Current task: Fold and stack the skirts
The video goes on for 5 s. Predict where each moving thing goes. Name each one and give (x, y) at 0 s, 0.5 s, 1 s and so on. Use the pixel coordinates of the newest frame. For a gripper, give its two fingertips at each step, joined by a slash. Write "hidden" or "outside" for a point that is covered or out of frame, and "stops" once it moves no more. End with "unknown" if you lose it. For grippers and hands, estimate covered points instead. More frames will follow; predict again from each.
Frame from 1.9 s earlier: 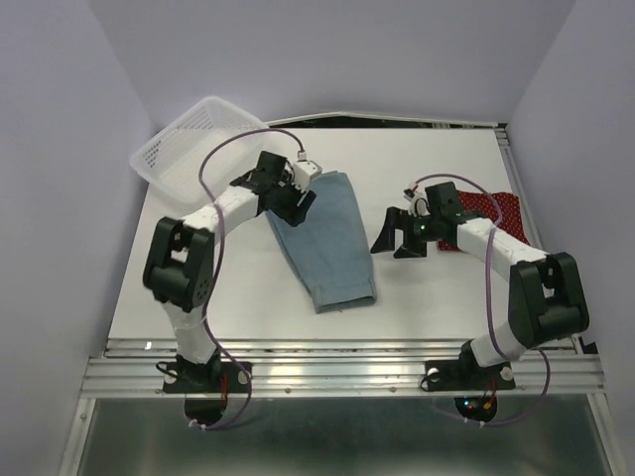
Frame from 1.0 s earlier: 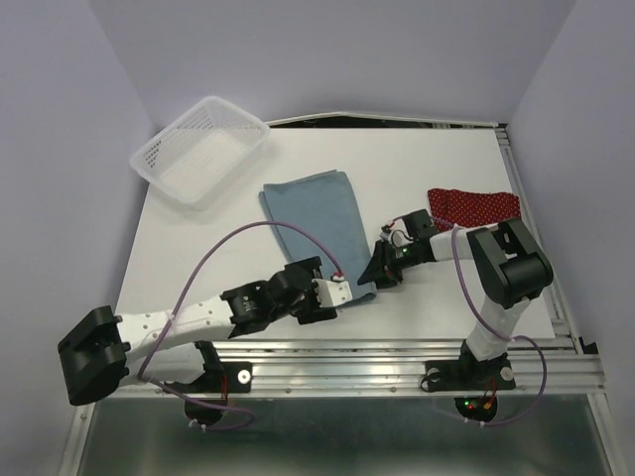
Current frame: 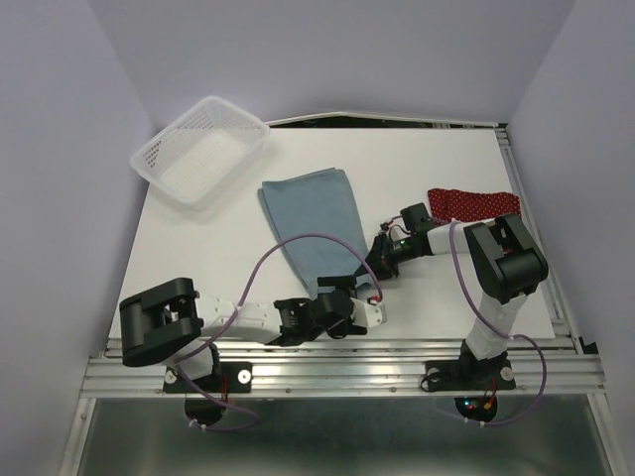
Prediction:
blue denim skirt: (320, 231) (321, 232) (322, 237) (332, 262) (342, 277) (343, 276) (336, 270) (335, 262) (335, 260) (335, 255) (335, 254)
robot's left gripper: (341, 280)/(347, 311) (336, 278)/(342, 299) (337, 294)/(337, 296) (346, 321)/(346, 324) (350, 335)/(350, 338) (351, 288)/(350, 290) (338, 252)/(338, 254) (340, 230)/(340, 233) (338, 239)/(338, 242) (339, 199)/(340, 224) (321, 212)/(330, 222)
robot's right gripper: (354, 275)/(356, 278) (353, 275)/(355, 278) (353, 257)/(368, 270) (350, 185)/(367, 179) (339, 213)/(343, 211) (335, 242)/(336, 241) (332, 243)/(333, 243) (331, 246)/(332, 246) (328, 240)/(330, 240) (338, 196)/(349, 195) (357, 197)/(362, 198)

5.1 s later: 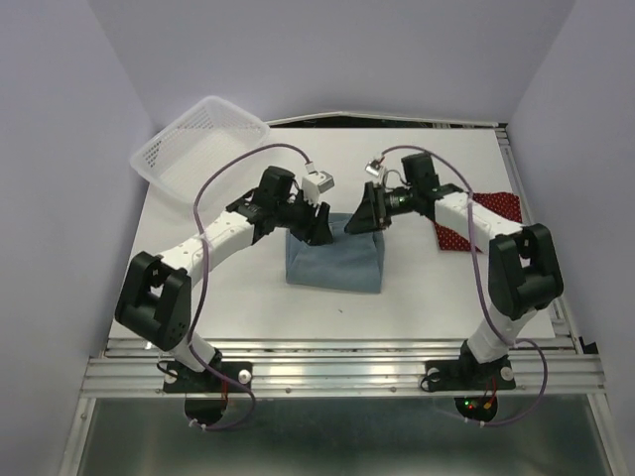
blue denim skirt: (335, 254) (335, 253) (339, 247) (339, 247) (337, 236) (337, 236) (337, 235) (338, 231) (339, 234) (338, 238) (346, 240)
robot's left gripper: (324, 231)/(333, 239) (325, 240)/(337, 238) (316, 222)/(326, 227) (313, 265)/(322, 265) (315, 237)/(330, 249) (343, 257)/(345, 284) (348, 263)/(348, 265) (352, 247)/(352, 249) (353, 254)/(354, 256) (347, 257)/(349, 265) (300, 217)/(316, 225)
robot's right gripper: (345, 229)/(350, 231) (353, 277)/(360, 280) (353, 254)/(361, 252) (338, 234)/(347, 235) (345, 190)/(360, 190) (383, 218)/(408, 225) (383, 242)/(406, 254) (373, 244)/(391, 261) (359, 226)/(372, 244) (358, 233)/(364, 238) (375, 231)/(377, 231)

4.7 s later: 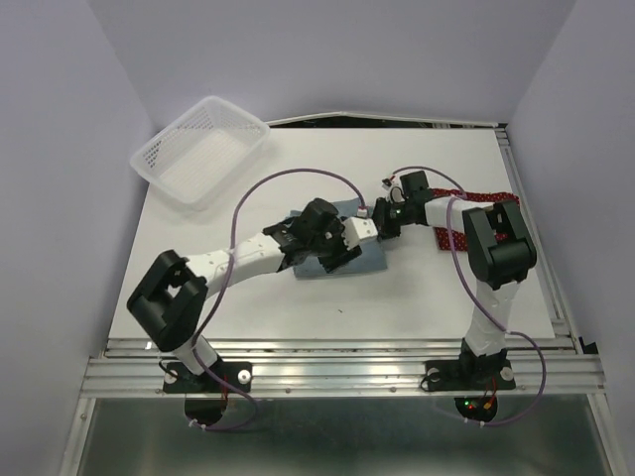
blue denim skirt: (338, 240) (353, 241) (361, 240) (375, 236) (409, 218) (471, 201) (482, 210) (481, 215) stops
robot's left gripper: (342, 247)/(348, 263) (294, 241)/(310, 243) (306, 254)/(321, 251) (331, 254)/(331, 254) (378, 221)/(378, 221) (434, 208)/(434, 208) (441, 224)/(441, 224) (439, 218)/(439, 218) (433, 215)/(439, 217) (390, 199)/(411, 209) (321, 173)/(347, 188)
robot's right gripper: (363, 237)/(364, 237) (381, 234)/(383, 234) (385, 233)/(387, 232) (389, 232)/(391, 232) (429, 206)/(431, 206) (503, 184)/(505, 184) (513, 201)/(515, 201) (510, 209)/(512, 209) (503, 218)/(521, 219) (514, 188)/(547, 192) (501, 177)/(514, 181)

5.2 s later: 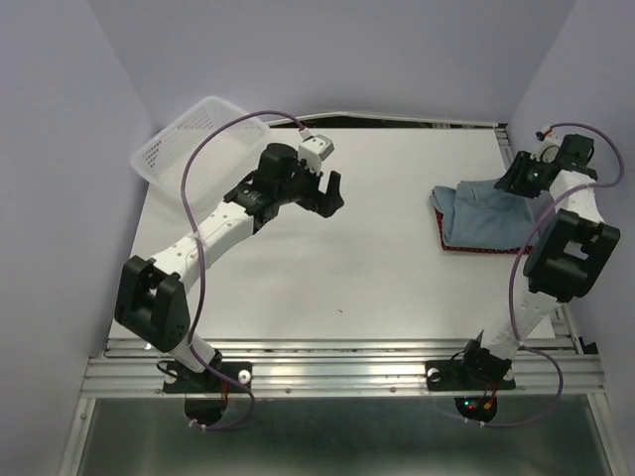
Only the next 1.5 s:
robot's left gripper: (318, 187)/(343, 202) (311, 192)/(336, 205) (291, 190)/(317, 201) (233, 199)/(262, 211)
robot's right gripper: (496, 185)/(505, 188) (494, 187)/(506, 191) (479, 169)/(506, 173) (416, 231)/(442, 223)

